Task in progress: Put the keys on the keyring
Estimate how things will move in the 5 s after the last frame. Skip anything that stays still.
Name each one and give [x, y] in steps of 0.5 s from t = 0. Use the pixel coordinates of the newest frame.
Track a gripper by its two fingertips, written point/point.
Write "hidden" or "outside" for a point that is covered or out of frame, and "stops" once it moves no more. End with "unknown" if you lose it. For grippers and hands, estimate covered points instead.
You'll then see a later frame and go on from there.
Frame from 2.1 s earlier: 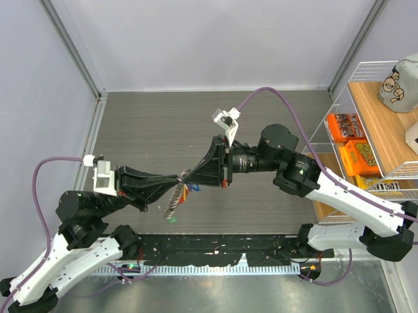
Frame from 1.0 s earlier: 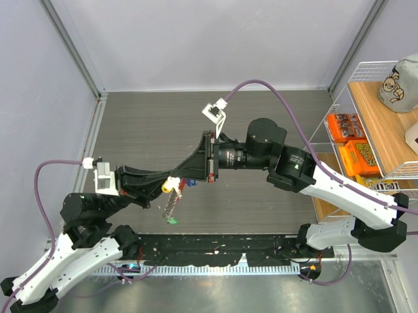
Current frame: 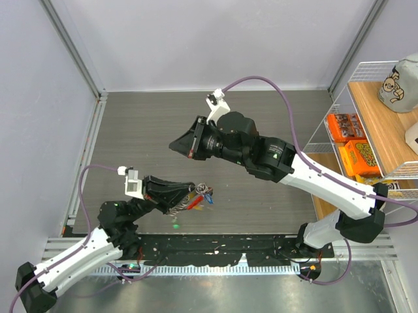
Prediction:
red-handled metal keyring holder: [189, 200] [187, 200] [188, 187] [182, 179] [180, 178] [177, 181] [176, 182] [176, 180] [175, 179] [174, 178] [174, 176]
key with yellow tag: [197, 205] [221, 240] stops
key with green tag: [176, 226] [169, 219] [181, 205] [176, 209] [173, 201] [171, 206] [168, 208] [171, 207] [171, 207] [168, 203] [171, 201]
key with blue tag: [208, 198] [199, 201] [193, 185] [191, 172] [189, 173] [187, 174] [185, 174] [186, 171] [186, 169] [186, 166] [185, 165]
robot's left gripper: [193, 183]/[193, 183] [189, 186]/[189, 186] [184, 174]/[184, 174] [179, 165]/[179, 165] [177, 165]/[177, 165] [174, 167]/[174, 167] [174, 166]/[174, 166] [175, 166]/[175, 166] [175, 164]/[175, 164] [173, 161]/[173, 161] [172, 160]/[172, 160]
robot's right gripper: [171, 147]/[172, 147] [203, 153]/[205, 153] [232, 173]/[243, 169] [217, 181]/[225, 169] [195, 187]/[198, 172] [177, 189]/[179, 178] [175, 182]/[177, 173] [173, 178]/[175, 171] [173, 173]/[174, 169] [172, 166]/[172, 166] [172, 165]/[173, 163]

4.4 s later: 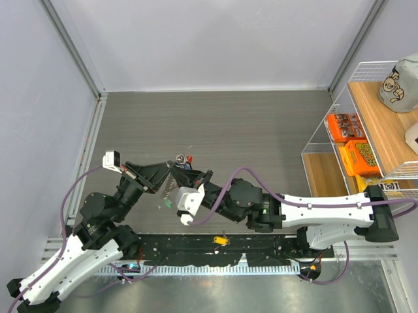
red-handled metal keyring holder: [174, 178] [174, 177] [176, 177] [176, 178] [175, 176] [177, 175] [186, 179] [195, 185] [198, 193] [198, 191] [197, 201]
key with green tag: [168, 203] [170, 201] [170, 202] [169, 202] [170, 201] [171, 199] [182, 206] [193, 218] [198, 231] [198, 221] [201, 229]
key with blue tag: [187, 166] [185, 165] [182, 168] [182, 168] [187, 164] [189, 164] [192, 167] [196, 170] [203, 170] [202, 181] [201, 192]
robot's left gripper: [174, 162]/[174, 162] [172, 160]/[172, 160] [174, 163]/[174, 163] [175, 164]/[175, 164] [174, 162]/[174, 162] [175, 160]/[175, 160] [183, 164]/[183, 164] [183, 184]/[181, 188] [180, 186]/[179, 192] [181, 186]/[180, 202] [182, 181]/[183, 208]
robot's right gripper: [172, 168]/[173, 167] [172, 164]/[172, 164] [175, 167]/[179, 159] [175, 167]/[178, 162] [173, 165]/[174, 163] [175, 163]/[175, 163] [185, 165]/[185, 164] [193, 163]/[193, 162] [198, 173]/[198, 172] [206, 181]/[206, 181] [202, 191]/[202, 191]

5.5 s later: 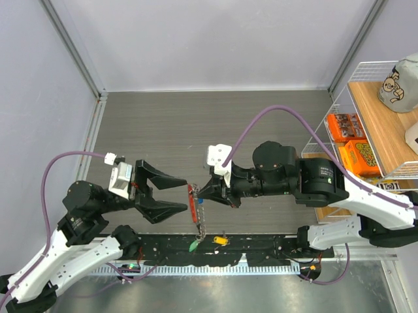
red-handled metal keyring holder: [197, 210] [201, 214] [207, 223] [207, 224] stops
key with yellow tag: [221, 240] [221, 240] [232, 246] [233, 246] hidden hidden hidden hidden hidden hidden hidden
key with green tag: [194, 245] [193, 238] [186, 227] [185, 226] [185, 226] [185, 226] [185, 226] [185, 226] [185, 226] [185, 227] [190, 228]
key with blue tag: [200, 199] [208, 211] [232, 220] [234, 221] [234, 221] [234, 221] [234, 221] [234, 221] [234, 221] hidden hidden
robot's left gripper: [187, 182]/[187, 204] [187, 188]/[187, 201] [185, 183]/[186, 201] [187, 181]/[191, 198] [185, 182]/[191, 197] [180, 188]/[187, 203] stops
robot's right gripper: [199, 195]/[199, 194] [192, 190]/[192, 189] [198, 186]/[199, 183] [219, 217]/[227, 202] [218, 237]/[225, 225] [217, 243]/[222, 234] [216, 238]/[220, 233] [218, 240]/[222, 235] [219, 239]/[222, 235] [221, 236]/[221, 236] [222, 223]/[222, 223]

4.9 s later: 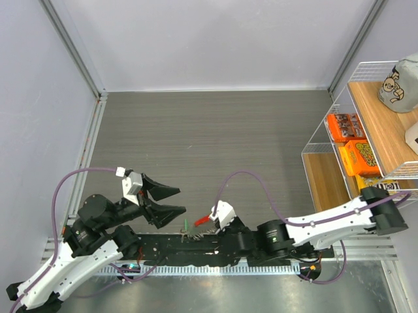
red-handled metal keyring holder: [206, 227] [226, 219] [217, 224] [209, 224] [208, 224] [205, 225] [205, 225] [210, 222] [208, 220] [203, 220] [202, 225]
key with green tag: [185, 227] [226, 239] [217, 251] [214, 256] [213, 254] [208, 257] [207, 259] [214, 253] [212, 243] [209, 241] [205, 253]
key with blue tag: hidden [233, 205] [220, 205] [211, 205] [208, 204] [206, 203] [206, 204] [211, 201] hidden hidden [206, 213]
robot's left gripper: [180, 190]/[186, 207] [182, 190]/[187, 207] [195, 189]/[195, 209] [198, 204]/[194, 219] [200, 207]/[196, 218] [201, 208]/[199, 214] [200, 209]/[200, 209] [194, 204]/[194, 204] [197, 204]/[197, 205] [197, 200]/[194, 213] [200, 198]/[197, 212]
robot's right gripper: [221, 226]/[221, 225] [229, 211]/[230, 210] [219, 211]/[219, 210] [211, 212]/[211, 211] [205, 211]/[205, 210] [203, 210]/[203, 210] [203, 210]/[203, 210] [205, 210]/[205, 208] [208, 209]/[208, 208] [204, 207]/[204, 207] [202, 207]/[202, 206]

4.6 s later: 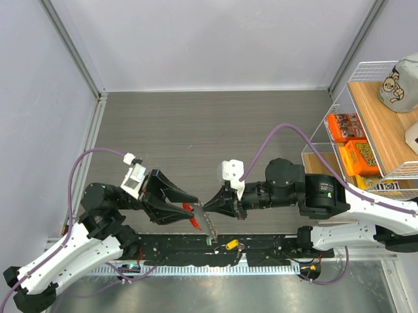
red-handled metal keyring holder: [202, 220] [202, 226] [203, 225] [203, 227] [199, 224] [198, 220] [198, 216] [197, 215] [194, 215] [192, 206] [190, 202]
key with green tag: [209, 241] [205, 255] [205, 258] [205, 259] [197, 249] [194, 249] [190, 248] [189, 248] [194, 246] [188, 235] [188, 232]
key with blue tag: hidden [206, 213] [205, 212] [206, 211] [208, 211] [210, 206] [208, 202] [204, 202] [201, 205] [198, 194] [198, 191]
robot's left gripper: [197, 200]/[194, 213] [201, 198]/[197, 211] [201, 203]/[200, 205] [203, 204]/[201, 210] [205, 206]/[205, 206] [198, 200]/[198, 200] [199, 197]/[199, 197] [195, 199]/[195, 199] [191, 198]/[191, 199] [190, 186]/[190, 186] [187, 184]/[187, 184]
robot's right gripper: [204, 208]/[204, 207] [202, 207]/[202, 206] [201, 205]/[201, 204] [201, 204]/[201, 203] [201, 203]/[201, 203] [198, 200]/[198, 199] [207, 199]/[207, 190] [210, 211]/[209, 195] [209, 220]/[206, 203] [205, 226]/[203, 210] [205, 210]/[204, 198]

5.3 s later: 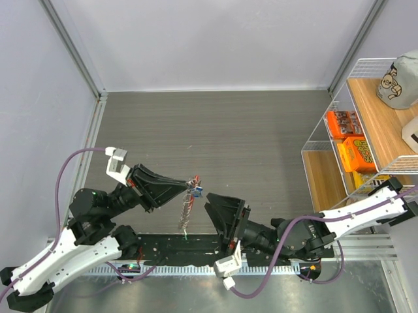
red-handled metal keyring holder: [189, 203] [189, 201] [187, 202] [184, 203] [182, 204] [180, 205] [180, 204] [177, 214] [189, 220] [217, 215] [244, 209]
key with green tag: [185, 235] [187, 232] [186, 230] [184, 229] [182, 230] [178, 230] [182, 230] [172, 246] [180, 254] [214, 245] [247, 237]
key with blue tag: [197, 191] [196, 191] [194, 192] [191, 193] [190, 194] [190, 195] [188, 195] [190, 197] hidden hidden hidden
robot's left gripper: [187, 183]/[187, 183] [187, 181]/[187, 181] [185, 183]/[185, 183] [181, 185]/[181, 185] [179, 186]/[179, 186] [178, 187]/[178, 187] [177, 187]/[177, 187] [177, 187]/[177, 187] [176, 182]/[177, 187] [193, 175]/[197, 185] [223, 190]/[225, 199]
robot's right gripper: [205, 206]/[206, 197] [202, 214]/[202, 209] [197, 211]/[196, 208] [189, 208]/[187, 207] [184, 205]/[181, 205] [179, 204]/[177, 203] [178, 203]/[177, 203] [177, 203]/[177, 203] [198, 201]/[198, 200] [233, 199]/[233, 198] [251, 195]/[251, 194]

